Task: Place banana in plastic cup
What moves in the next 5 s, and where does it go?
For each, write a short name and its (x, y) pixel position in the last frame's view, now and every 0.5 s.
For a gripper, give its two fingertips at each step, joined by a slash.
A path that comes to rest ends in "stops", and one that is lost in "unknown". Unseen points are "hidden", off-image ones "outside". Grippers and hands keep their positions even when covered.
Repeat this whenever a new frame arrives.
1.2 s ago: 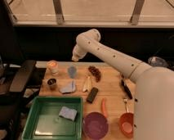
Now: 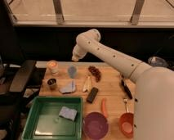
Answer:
peeled banana: (87, 85) (87, 85) (87, 85) (87, 85) (87, 85) (87, 85) (87, 85) (87, 85) (85, 87) (83, 87) (82, 81)
robot's right gripper: (74, 61)/(74, 59) (74, 61)/(74, 59) (74, 61)/(74, 59) (77, 63)/(78, 62) (77, 73)/(80, 70) (77, 82)/(85, 73) (78, 85)/(89, 75) (79, 88)/(90, 80) (80, 89)/(88, 83) (83, 86)/(84, 85) (83, 80)/(84, 79)

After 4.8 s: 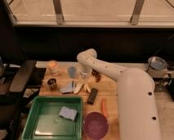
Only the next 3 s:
peeled banana: (82, 86) (83, 73) (75, 63) (72, 63) (72, 70) stops
robot's right gripper: (83, 84)/(84, 83) (83, 72)/(84, 71) (76, 58)/(76, 58) (71, 64)/(76, 59) (70, 71)/(76, 64) (70, 72)/(76, 65) (72, 68)/(81, 58)

